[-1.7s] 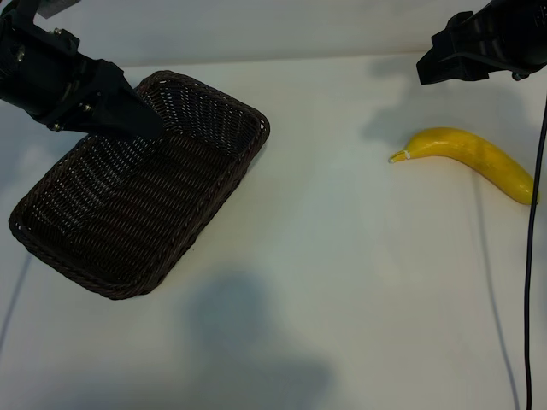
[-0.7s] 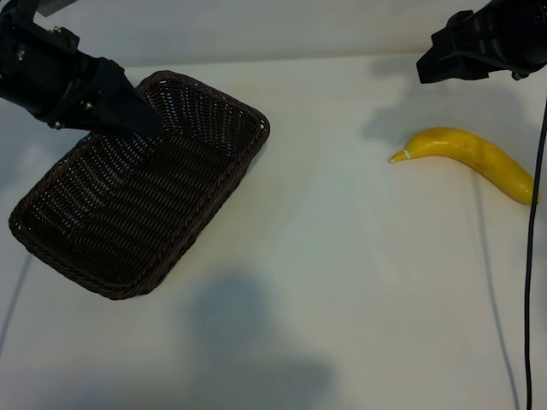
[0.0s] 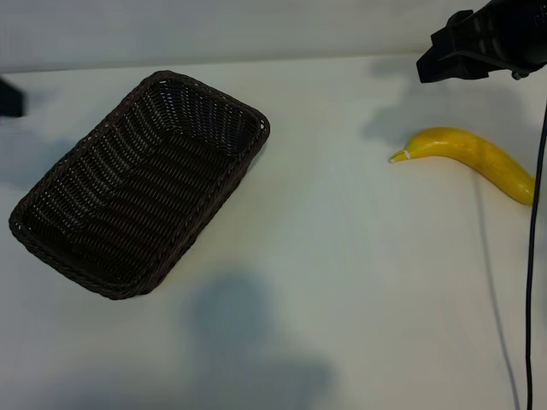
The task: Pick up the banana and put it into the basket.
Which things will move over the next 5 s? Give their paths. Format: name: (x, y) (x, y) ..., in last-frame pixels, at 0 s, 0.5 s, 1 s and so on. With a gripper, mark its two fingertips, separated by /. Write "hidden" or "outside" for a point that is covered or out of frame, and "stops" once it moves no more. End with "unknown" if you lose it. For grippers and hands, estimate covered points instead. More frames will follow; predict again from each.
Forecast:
dark brown wicker basket: (140, 184) (140, 184) (140, 184) (140, 184) (141, 183) (146, 182) (144, 159) (171, 140) (235, 151) (269, 164) (272, 165)
robot's left gripper: outside/(29, 102) outside outside outside outside/(4, 225) (59, 260)/(78, 232) (58, 228)/(68, 219) (12, 154)/(26, 148) (151, 171)/(163, 168) (169, 168)/(180, 166) (162, 156)/(190, 152)

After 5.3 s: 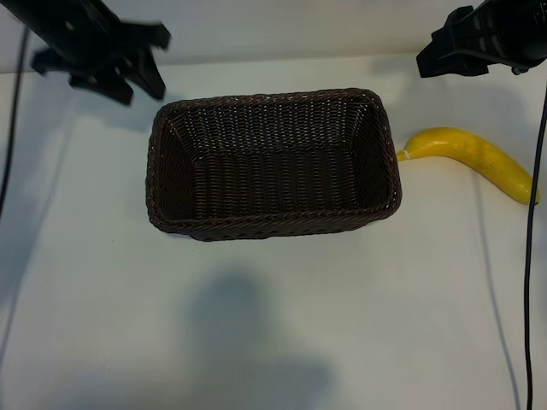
yellow banana: (471, 157) (471, 157) (471, 157) (471, 157) (472, 154) (474, 149) (468, 149) (475, 154) (485, 159) (478, 165) (488, 135)
robot's left gripper: (136, 100)/(168, 94) (144, 147)/(174, 142) (152, 146)/(182, 142) (157, 140)/(186, 136) (161, 140)/(190, 136) (163, 140)/(191, 135) (166, 139)/(194, 133) stops
robot's right gripper: (424, 65)/(459, 59) (425, 81)/(458, 71) (491, 130)/(514, 99) (459, 150)/(479, 123) (455, 157)/(475, 131) (450, 157)/(469, 134) (456, 150)/(466, 138) (465, 151)/(470, 146) (465, 167)/(489, 144) (469, 163)/(494, 139) (482, 151)/(502, 133)

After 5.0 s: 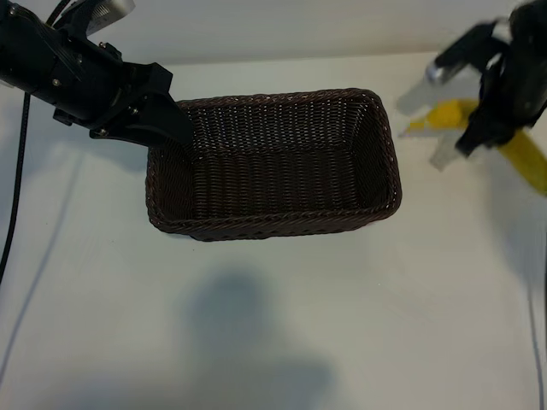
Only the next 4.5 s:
yellow banana: (488, 135) (440, 110) (384, 135) (328, 160) (297, 180) (294, 192) stops
robot's left gripper: (168, 139)/(196, 133) (169, 138)/(196, 132) (169, 141)/(196, 135) (168, 140)/(196, 134) (169, 140)/(196, 134) (179, 143)/(205, 136) (169, 136)/(192, 128) (156, 133)/(179, 125) stops
robot's right gripper: (482, 151)/(502, 133) (430, 118)/(455, 104) (326, 123)/(350, 111) (302, 128)/(332, 117) (331, 103)/(361, 89) (446, 82)/(480, 71) (462, 109)/(494, 102) (424, 106)/(455, 98) (420, 106)/(450, 98) (419, 102)/(450, 93)

